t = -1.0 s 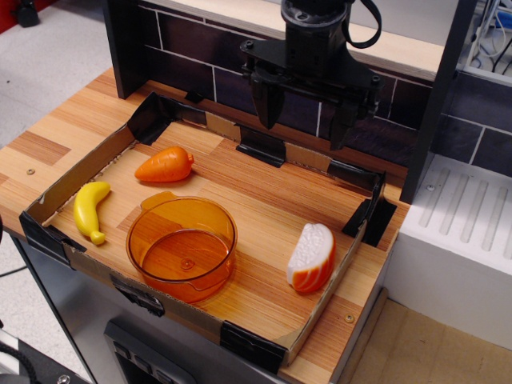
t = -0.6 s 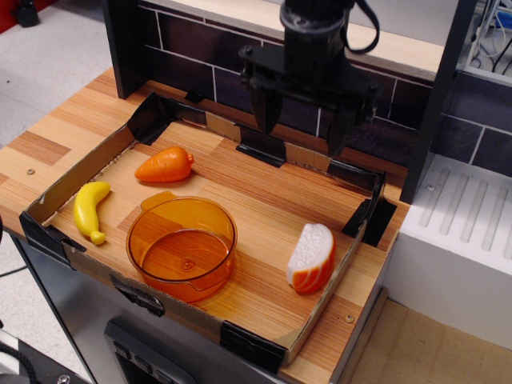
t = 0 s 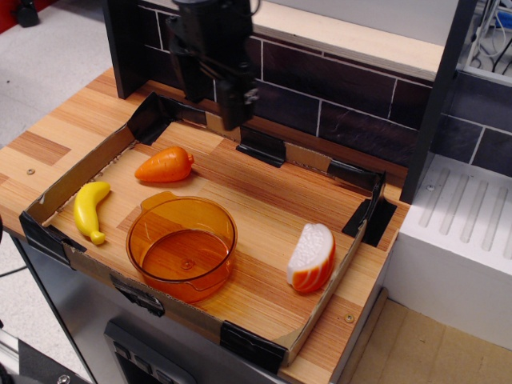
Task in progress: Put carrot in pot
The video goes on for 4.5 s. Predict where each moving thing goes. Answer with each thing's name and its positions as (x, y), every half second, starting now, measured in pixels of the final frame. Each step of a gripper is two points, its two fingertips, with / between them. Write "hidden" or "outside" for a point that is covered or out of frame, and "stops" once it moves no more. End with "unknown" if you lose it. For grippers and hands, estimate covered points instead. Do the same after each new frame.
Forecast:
orange toy carrot: (166, 166) (166, 166) (166, 166) (165, 166) (165, 168) (172, 134) (178, 162) (173, 217) (191, 262) (185, 264)
black robot gripper: (195, 101)/(230, 129) (182, 114)/(207, 144) (166, 134)/(190, 168) (163, 150)/(185, 183) (167, 158)/(183, 184) (175, 124)/(194, 150) (185, 154)/(203, 182) (177, 205)/(195, 234) (177, 214)/(198, 252) (181, 132)/(208, 167)

